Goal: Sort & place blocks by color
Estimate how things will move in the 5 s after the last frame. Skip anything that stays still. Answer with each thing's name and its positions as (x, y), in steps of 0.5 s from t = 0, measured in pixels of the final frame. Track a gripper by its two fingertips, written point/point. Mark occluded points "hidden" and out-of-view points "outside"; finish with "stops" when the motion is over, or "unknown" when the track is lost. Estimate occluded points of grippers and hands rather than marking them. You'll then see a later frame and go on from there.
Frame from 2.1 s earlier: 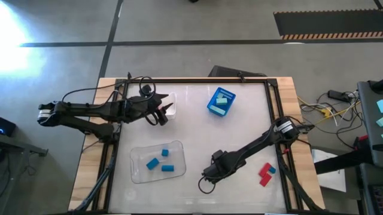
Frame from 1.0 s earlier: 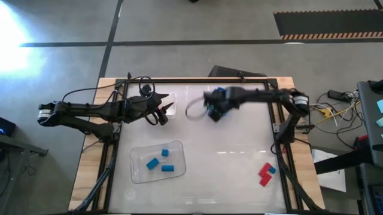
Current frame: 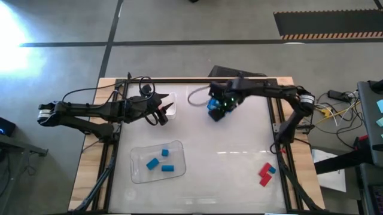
slim red block: (264, 170) (264, 170) hidden (264, 170) hidden hidden hidden hidden hidden (190, 131) (182, 125)
robot's left gripper: (169, 95)/(173, 102) (168, 95)/(172, 102) (169, 95)/(173, 102) (169, 95)/(173, 102) (169, 95)/(173, 102) (169, 95)/(173, 102) (169, 95)/(173, 102) (169, 97)/(173, 104) (177, 116)/(179, 124) (187, 127)/(187, 136) (191, 126)/(192, 133)
robot's right gripper: (219, 117)/(224, 113) (236, 166)/(244, 162) (263, 177)/(268, 176) (264, 172)/(264, 172) (244, 160)/(244, 160) (247, 163)/(246, 157) (246, 165)/(243, 159) (234, 154)/(233, 151) (194, 136)/(194, 133) (190, 133)/(189, 129) (189, 133)/(189, 129)

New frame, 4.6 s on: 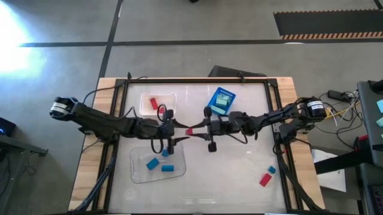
slim red block: (190, 131) (181, 124) (171, 116) (162, 109) (160, 109) stops
robot's left gripper: (188, 127)/(189, 136) (191, 127)/(192, 132) (170, 110)/(172, 113) (152, 105)/(155, 107) (154, 104)/(160, 108) (175, 120)/(178, 127) (176, 124)/(179, 132) stops
robot's right gripper: (189, 133)/(189, 129) (189, 132)/(189, 128) (194, 119)/(197, 107) (197, 117)/(200, 106) (197, 118)/(201, 108) (199, 139)/(199, 129) (206, 148)/(207, 140) (238, 156)/(241, 152) (265, 178)/(270, 172) (274, 175)/(278, 169) (272, 173)/(275, 169)

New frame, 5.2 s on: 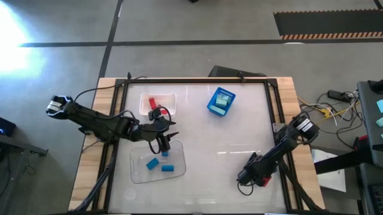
small blue block: hidden hidden hidden (180, 152) (170, 155) (170, 157) stops
robot's left gripper: (176, 124)/(178, 132) (176, 124)/(178, 132) (175, 121)/(178, 130) (169, 116)/(172, 124) (166, 113)/(168, 121) stops
robot's right gripper: (273, 172)/(275, 169) (264, 163)/(264, 163) (214, 148)/(214, 148) (181, 151)/(181, 151) (170, 155)/(170, 155) (169, 157)/(169, 156) (173, 159)/(172, 154) (216, 162)/(220, 157) (253, 178)/(262, 177) (264, 180)/(273, 179) (264, 180)/(272, 178)

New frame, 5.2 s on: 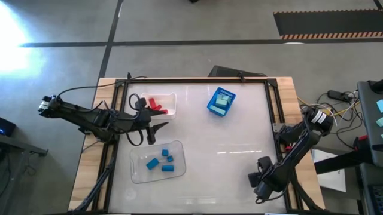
red rectangular block: hidden hidden hidden hidden hidden (228, 158) (196, 120) (181, 110) (166, 99) (169, 109) (169, 109)
robot's left gripper: (166, 113)/(168, 122) (165, 112)/(168, 120) (165, 111)/(168, 120) (165, 111)/(168, 120) (165, 111)/(168, 120) (165, 111)/(168, 120) (163, 108)/(167, 116) (159, 103)/(164, 111) (158, 101)/(163, 109) (158, 102)/(162, 110) (158, 123)/(159, 130)
robot's right gripper: (263, 178)/(271, 176) (259, 175)/(267, 172) (255, 189)/(263, 185) (256, 189)/(263, 186) (259, 187)/(259, 187) (229, 162)/(230, 162) (192, 117)/(193, 116) (177, 97)/(177, 97) (166, 99)/(167, 97) (167, 104)/(168, 99) (190, 116)/(189, 112)

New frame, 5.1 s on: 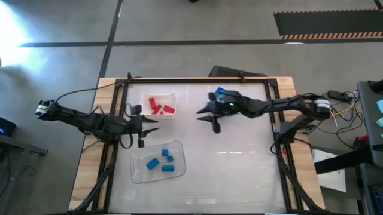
robot's left gripper: (158, 123)/(159, 128) (151, 124)/(151, 125) (148, 124)/(148, 125) (151, 128)/(151, 128) stops
robot's right gripper: (196, 118)/(195, 113) (219, 118)/(219, 115) (235, 116)/(235, 115) (243, 117)/(243, 115) (244, 119)/(244, 118) (241, 120)/(241, 119) stops

